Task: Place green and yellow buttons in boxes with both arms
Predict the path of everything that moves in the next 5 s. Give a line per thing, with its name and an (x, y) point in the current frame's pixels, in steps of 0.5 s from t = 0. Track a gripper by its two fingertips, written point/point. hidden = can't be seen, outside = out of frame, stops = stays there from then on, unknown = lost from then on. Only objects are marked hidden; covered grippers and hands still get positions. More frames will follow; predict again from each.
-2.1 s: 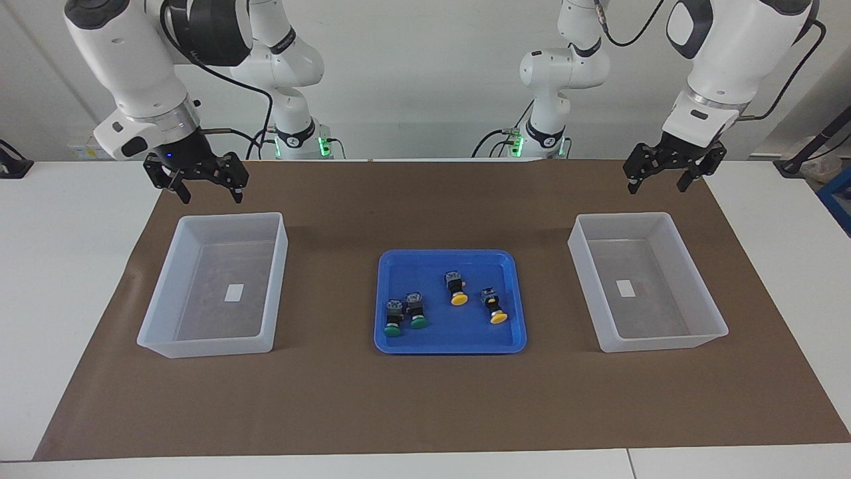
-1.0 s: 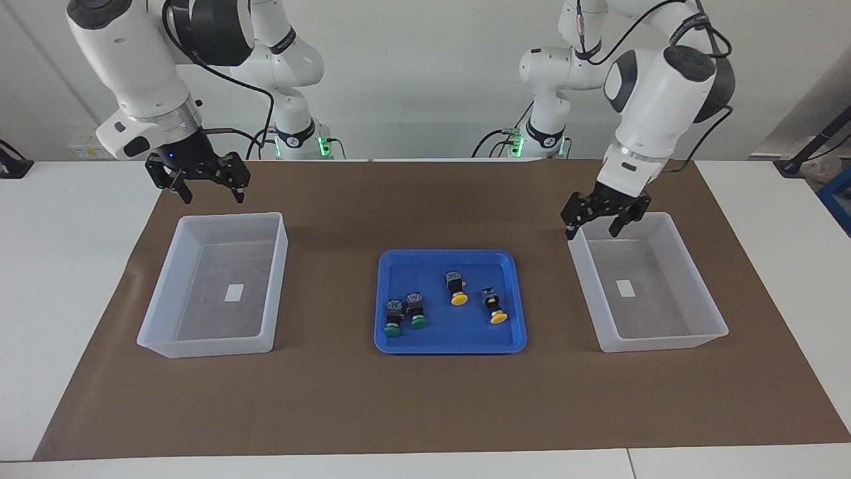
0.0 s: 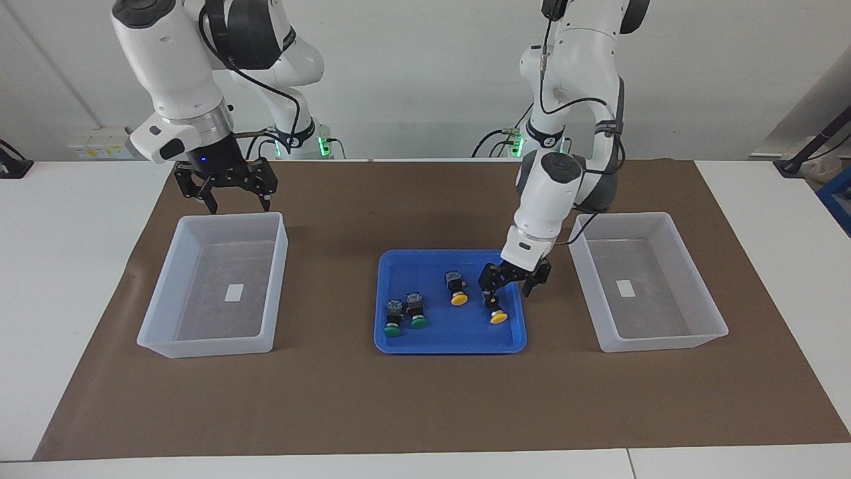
yellow push button: (493, 306) (493, 306) (493, 307) (506, 310) (574, 308) (638, 298) (626, 299) (616, 301) stops
green push button: (394, 318) (394, 318) (394, 318) (394, 318) (394, 318) (394, 318) (395, 318) (397, 317) (376, 315) (351, 314) (276, 296)
green push button: (416, 310) (416, 310) (416, 310) (416, 310) (416, 310) (416, 310) (419, 309) (429, 303) stops
robot's left gripper: (490, 300)/(524, 296) (474, 305)/(504, 301) (484, 307)/(496, 306) (495, 310)/(507, 308) (583, 305)/(595, 301) (637, 294)/(650, 292) (617, 297)/(630, 297) (611, 299)/(625, 299) (627, 292)/(649, 292) (565, 284)/(587, 283) (491, 291)/(511, 290)
robot's right gripper: (215, 210)/(264, 207) (282, 253)/(327, 252) (339, 289)/(378, 287) (376, 304)/(399, 302) (383, 316)/(405, 313) (385, 316)/(406, 314) (388, 316)/(409, 314) (389, 312)/(409, 310) (393, 311)/(409, 310) (350, 304)/(368, 305) (277, 285)/(295, 287)

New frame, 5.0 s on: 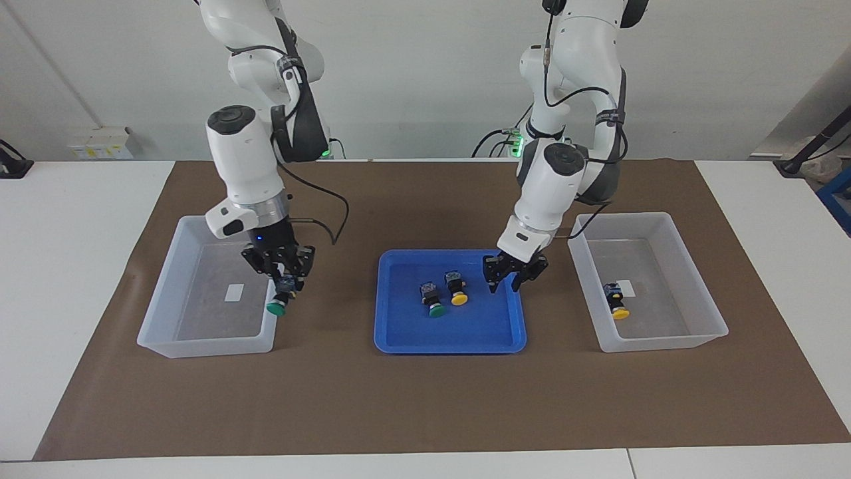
yellow push button: (456, 289) (456, 289) (456, 289) (455, 289) (466, 291) (530, 294) (637, 276) (670, 279) (661, 289) (655, 296) (652, 300)
green push button: (279, 297) (226, 286) (212, 300) stops
green push button: (432, 299) (432, 299) (432, 299) (432, 299) (432, 299) (432, 299) (432, 299) (432, 299) (432, 299) (398, 297) (324, 293)
robot's left gripper: (493, 291)/(514, 290) (465, 293)/(485, 293) (452, 290)/(472, 289) (445, 294)/(461, 294) (452, 296)/(468, 295) (522, 298)/(538, 294) (629, 279)/(646, 276) (664, 282)/(681, 281) (652, 295)/(667, 294) (648, 300)/(666, 299) (657, 290)/(689, 289)
robot's right gripper: (283, 287)/(300, 288) (219, 272)/(237, 273) (213, 294)/(230, 294) (208, 298)/(224, 299) (200, 299)/(240, 299) (259, 283)/(303, 282) (350, 287)/(391, 280) (400, 297)/(437, 288) (416, 302)/(449, 293) (408, 292)/(424, 288) (334, 279)/(353, 278)

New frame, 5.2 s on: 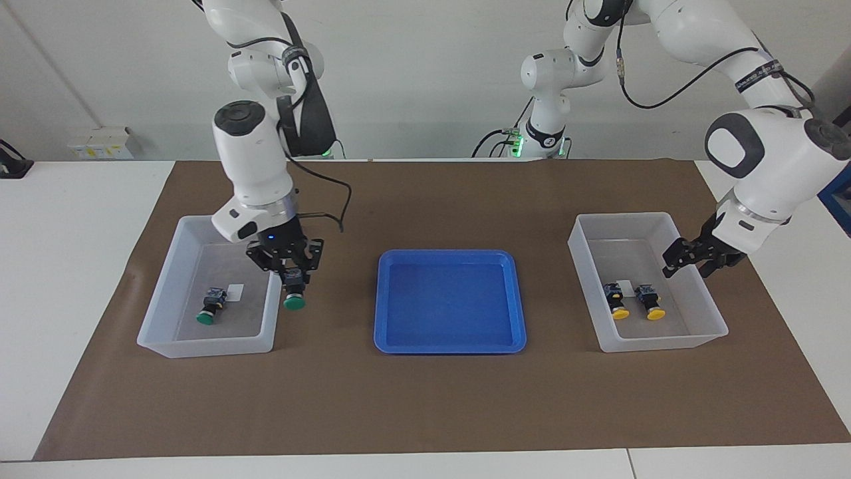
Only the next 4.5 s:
green push button: (294, 291) (239, 293) (234, 303) (239, 305) stops
robot's left gripper: (669, 274)/(703, 274) (653, 234)/(694, 237) (620, 208)/(668, 213) (612, 206)/(656, 209) (607, 203)/(650, 205) (630, 197)/(673, 196) (629, 201)/(672, 200) stops
robot's right gripper: (287, 281)/(306, 281) (222, 282)/(240, 282) (229, 295)/(246, 295) (233, 296)/(250, 296) (226, 296)/(248, 297) (206, 283)/(247, 283) (188, 234)/(232, 235) (157, 199)/(207, 201) (161, 197)/(210, 198) (167, 198)/(216, 199)

